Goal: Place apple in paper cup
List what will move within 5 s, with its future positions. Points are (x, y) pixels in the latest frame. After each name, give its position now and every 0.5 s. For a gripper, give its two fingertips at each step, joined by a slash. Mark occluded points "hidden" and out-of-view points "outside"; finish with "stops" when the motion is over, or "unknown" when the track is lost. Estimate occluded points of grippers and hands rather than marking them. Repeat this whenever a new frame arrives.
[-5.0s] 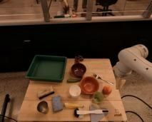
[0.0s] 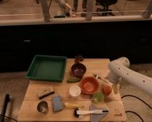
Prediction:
red apple: (107, 90) (107, 90) (107, 90) (107, 90) (107, 88) (106, 86) (106, 85) (106, 83) (105, 81) (105, 80) (105, 78)
robot's right gripper: (115, 93)/(106, 80) (116, 94)/(106, 81) (115, 96)/(104, 83) (112, 96)/(104, 86) (108, 92)/(106, 89) (109, 88)/(109, 87) (109, 85)/(109, 84) (109, 83)/(108, 83) (108, 82)/(107, 80) (106, 80)/(105, 79) (104, 79)/(104, 78)

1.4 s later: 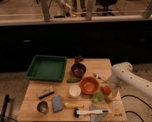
red apple: (107, 90) (107, 88) (106, 87) (106, 85) (106, 83) (105, 82) (105, 80) (105, 78) (103, 78) (101, 79) (98, 80)
robot's right gripper: (113, 97)/(104, 85) (109, 93)/(106, 89) (109, 88)/(108, 87) (110, 85)/(109, 84) (109, 84)/(108, 83) (108, 82)/(108, 81) (107, 81)/(105, 79) (105, 79)/(104, 78) (102, 78)/(102, 77) (101, 77)/(100, 76) (99, 77)/(98, 76)

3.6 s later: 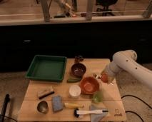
red apple: (105, 78) (102, 79) (100, 79) (98, 80) (95, 81) (93, 81) (91, 82) (88, 83) (86, 83) (84, 84) (81, 84)
robot's right gripper: (104, 79)/(104, 78) (102, 78)/(101, 77) (101, 77)/(100, 76) (99, 77)/(98, 76) (97, 78)/(97, 77) (96, 79)/(95, 78) (94, 80)/(93, 79) (92, 81)/(91, 81) (89, 83)/(88, 82) (84, 84)/(83, 83) (80, 86)/(79, 85)

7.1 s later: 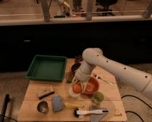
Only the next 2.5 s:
red apple: (77, 88) (76, 87) (75, 87) (75, 89) (75, 91) (75, 91)
robot's right gripper: (76, 90)/(75, 89) (77, 90)/(73, 88) (81, 92)/(67, 84) (82, 92)/(67, 83) stops

